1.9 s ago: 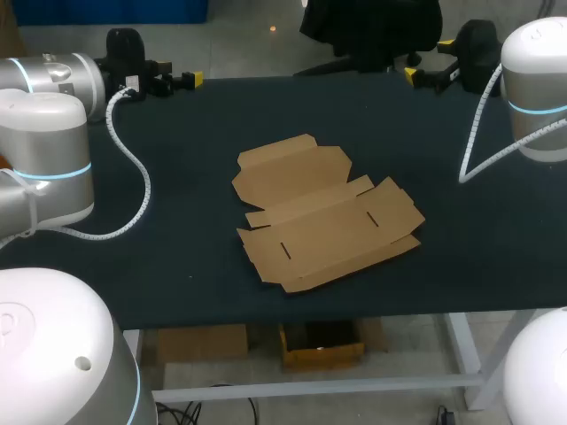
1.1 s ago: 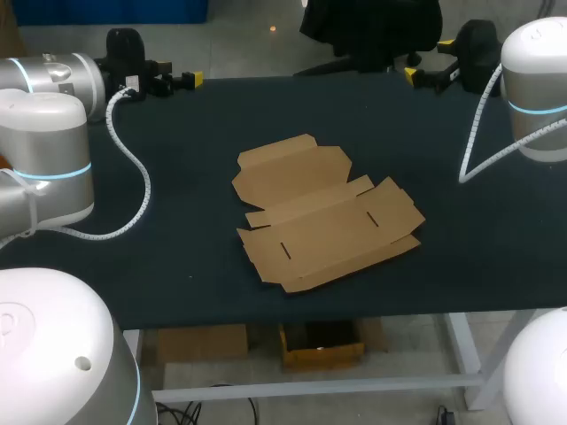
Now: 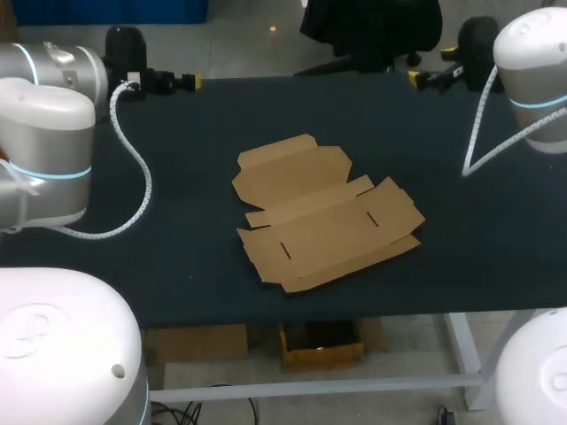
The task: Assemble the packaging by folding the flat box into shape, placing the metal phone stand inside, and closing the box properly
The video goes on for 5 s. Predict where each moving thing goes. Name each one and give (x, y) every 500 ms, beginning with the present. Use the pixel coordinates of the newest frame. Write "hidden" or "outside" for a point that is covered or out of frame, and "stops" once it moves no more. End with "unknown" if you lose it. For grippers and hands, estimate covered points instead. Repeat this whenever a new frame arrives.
robot's left gripper: (177, 77) (173, 86) (174, 100) (179, 113) (178, 111) (176, 116) (183, 133) (185, 160) (189, 173) (188, 173) (194, 188)
robot's right gripper: (433, 65) (434, 75) (436, 85) (444, 96) (444, 94) (443, 99) (449, 112) (447, 134) (451, 145) (451, 145) (445, 166)

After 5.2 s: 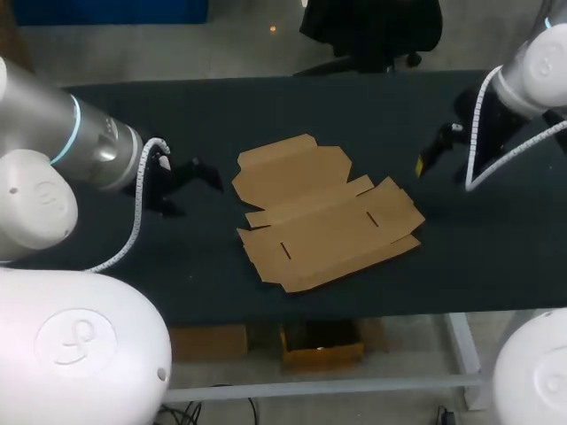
brown cardboard box blank: (322, 216) (322, 216) (322, 216) (322, 216) (321, 215) (320, 210) (316, 202) (308, 198) (304, 200) stops
robot's right gripper: (444, 172) (432, 187) (419, 198) (410, 201) (405, 201) (407, 196) (403, 194) (395, 198) (391, 204) (391, 208) (405, 197)

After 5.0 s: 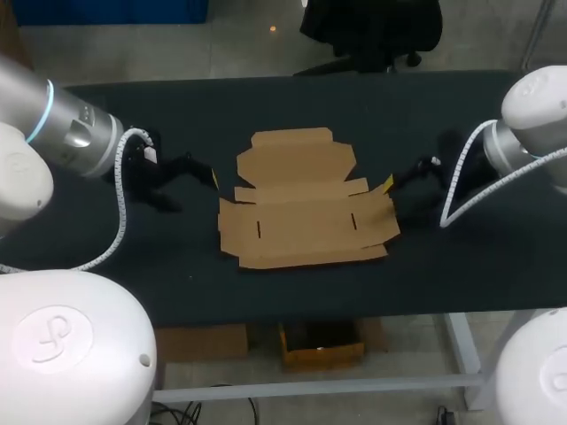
robot's left gripper: (192, 193) (189, 187) (187, 179) (192, 183) (191, 184) (196, 172) (203, 174) (207, 180) (211, 179) (214, 181) (218, 184)
robot's right gripper: (405, 197) (415, 180) (418, 164) (417, 161) (418, 161) (415, 163) (408, 167) (402, 172) (400, 170) (399, 174) (393, 175)

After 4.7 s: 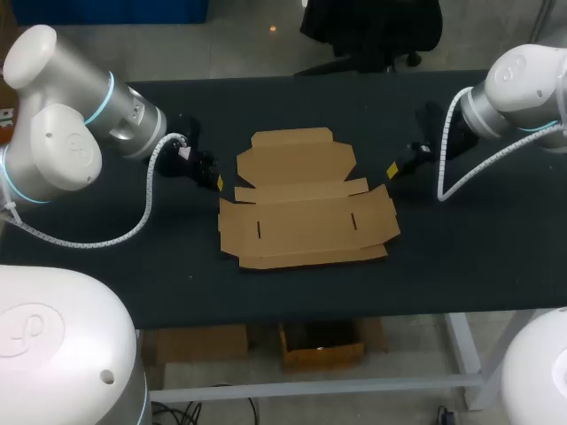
robot's left gripper: (216, 183) (218, 184) (221, 187) (222, 190) (225, 193) (224, 192) (226, 193) (228, 194) (229, 194) stops
robot's right gripper: (396, 173) (389, 177) (386, 180) (384, 181) (381, 181) (379, 181) (379, 180) (377, 182) (374, 182) stops

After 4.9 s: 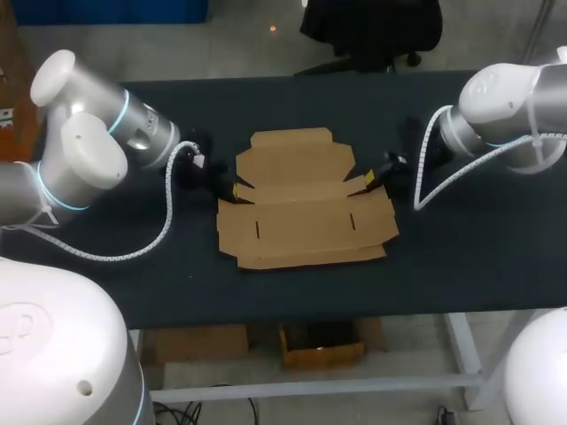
robot's left gripper: (232, 193) (233, 191) (232, 192) (234, 192) (234, 192) (234, 193) (239, 191) (245, 190) (251, 191) (256, 191) (260, 190)
robot's right gripper: (372, 181) (372, 182) (374, 185) (368, 184) (366, 183) (364, 184) (362, 182) (358, 183) (354, 185) (350, 186) (347, 187)

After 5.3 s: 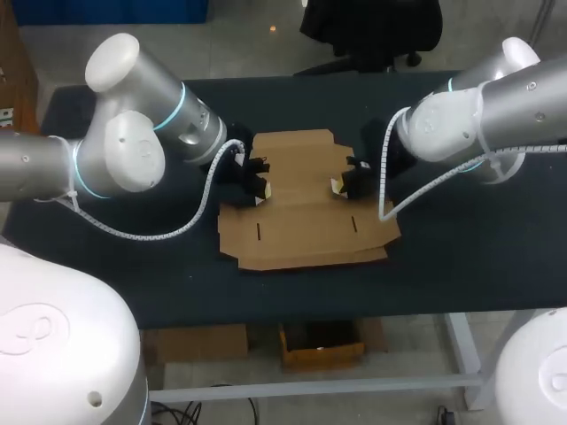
robot's left gripper: (262, 191) (263, 193) (265, 195) (263, 192) (258, 185) (238, 170) (224, 170) (210, 183) (207, 208) (203, 237) (206, 245)
robot's right gripper: (346, 187) (344, 188) (342, 191) (342, 189) (355, 185) (380, 174) (394, 173) (412, 183) (423, 199) (424, 225) (425, 238)

